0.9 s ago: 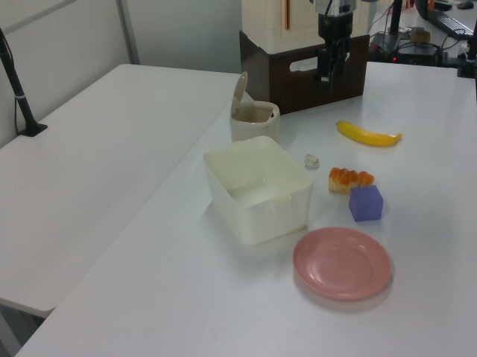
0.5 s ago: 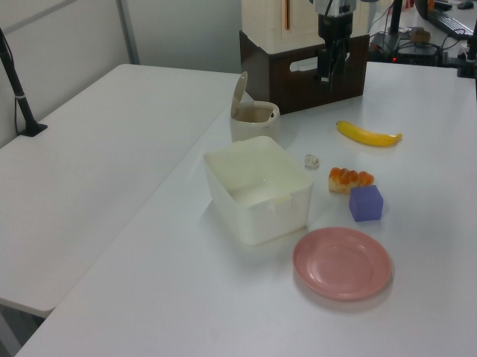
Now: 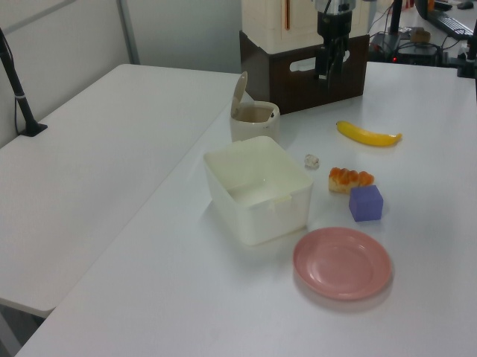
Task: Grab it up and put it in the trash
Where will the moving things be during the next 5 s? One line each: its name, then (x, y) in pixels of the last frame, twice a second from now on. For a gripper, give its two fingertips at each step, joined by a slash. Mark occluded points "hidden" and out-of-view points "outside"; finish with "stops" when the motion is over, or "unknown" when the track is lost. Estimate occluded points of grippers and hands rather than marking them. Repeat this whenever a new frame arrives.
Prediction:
crumpled white paper ball: (312, 161) (312, 161) (312, 161) (312, 161) (312, 161) (312, 161) (312, 161) (311, 160) (304, 148) (283, 109) hidden
gripper: (338, 72)/(324, 86) (338, 69)/(324, 84) (337, 71)/(325, 86) (339, 87)/(328, 103) (336, 95)/(326, 111) (324, 114)/(316, 130) (317, 147)/(312, 162) (313, 156)/(311, 166) (306, 147)/(304, 153) (285, 107)/(283, 112) (264, 89)/(258, 94)

